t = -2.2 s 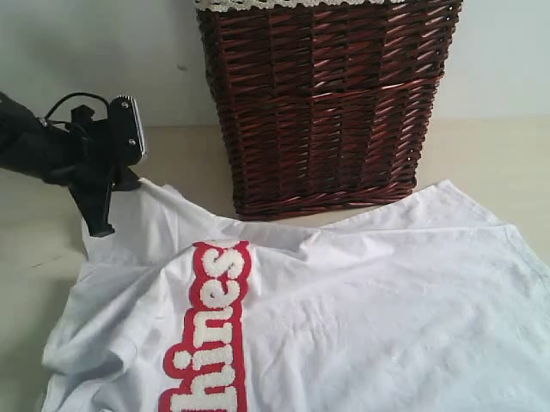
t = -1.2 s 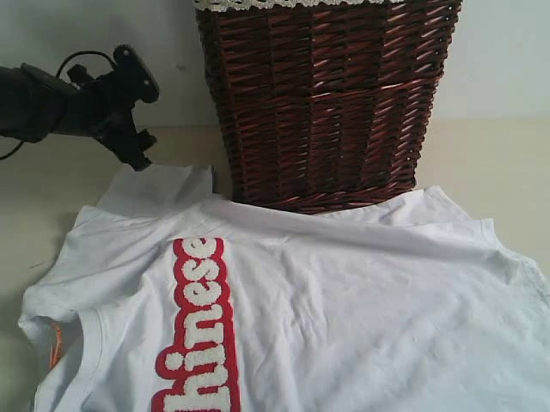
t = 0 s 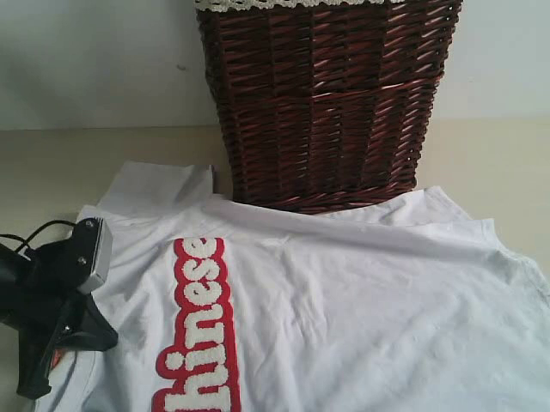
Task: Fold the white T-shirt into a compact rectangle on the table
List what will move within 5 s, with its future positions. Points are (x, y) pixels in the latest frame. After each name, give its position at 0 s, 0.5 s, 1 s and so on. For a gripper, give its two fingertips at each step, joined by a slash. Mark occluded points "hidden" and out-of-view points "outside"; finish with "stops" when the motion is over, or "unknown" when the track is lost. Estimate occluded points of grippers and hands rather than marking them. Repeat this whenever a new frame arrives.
robot's left gripper: (137, 326)/(137, 326) (128, 335)/(128, 336) (93, 323)/(93, 324) (100, 357)/(79, 393) outside outside outside outside outside outside (177, 389)/(175, 393)

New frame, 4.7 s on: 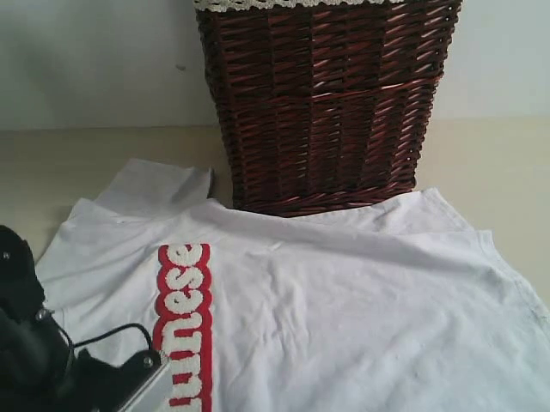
robot's left gripper: outside (205, 356)/(203, 359) (259, 265)/(258, 308) outside outside outside outside outside outside outside outside

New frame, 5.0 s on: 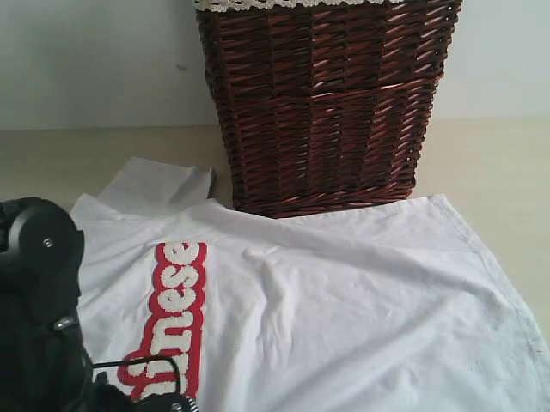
robot's left gripper: outside outside outside (288, 389)/outside outside outside outside outside outside outside outside

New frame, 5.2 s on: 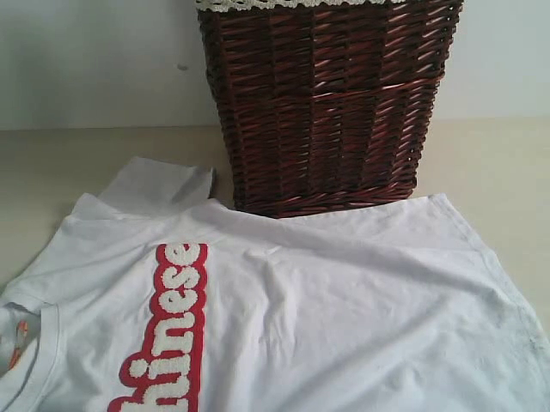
white T-shirt with red lettering: (277, 308) (277, 308) (277, 308) (277, 308) (276, 308) (275, 308) (268, 304) (262, 301) stops
robot's left gripper: outside outside (88, 367)/(88, 368) outside outside (120, 238)/(121, 238) (144, 210)/(144, 211) (132, 187)/(132, 187) (115, 254)/(115, 255) (76, 333)/(76, 333) (114, 325)/(114, 326)

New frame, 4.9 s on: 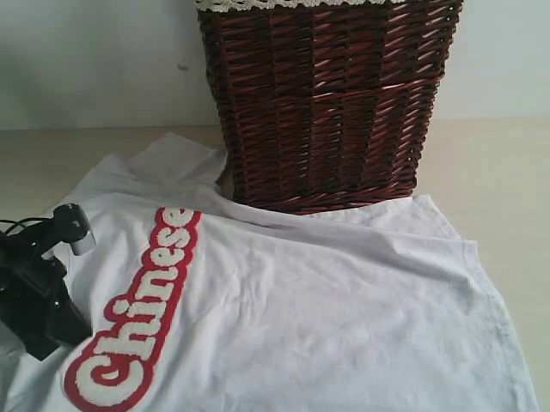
white T-shirt with red lettering: (259, 300) (262, 296) (260, 300) (258, 303) (258, 304) (258, 304) (253, 306) (249, 309) (245, 312) stops
robot's left gripper: (105, 331)/(106, 331) (128, 299)/(128, 300) (105, 364)/(105, 364) outside (118, 339)/(118, 339) (158, 390)/(158, 390) outside (162, 358)/(162, 359) (151, 406)/(151, 406) (150, 409)/(150, 410) (127, 260)/(127, 260)

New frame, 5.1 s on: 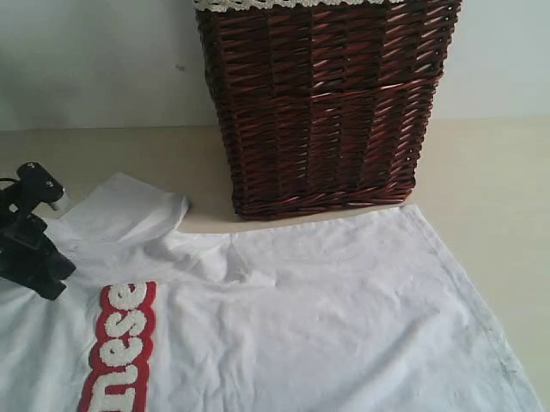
robot's left gripper: (99, 257)/(99, 257) (111, 229)/(111, 229) (119, 208)/(119, 208) (28, 268)/(27, 269) outside (2, 321)/outside stops
robot's right gripper: outside outside outside outside outside outside outside outside outside (548, 217)/outside (462, 207)/(500, 201)

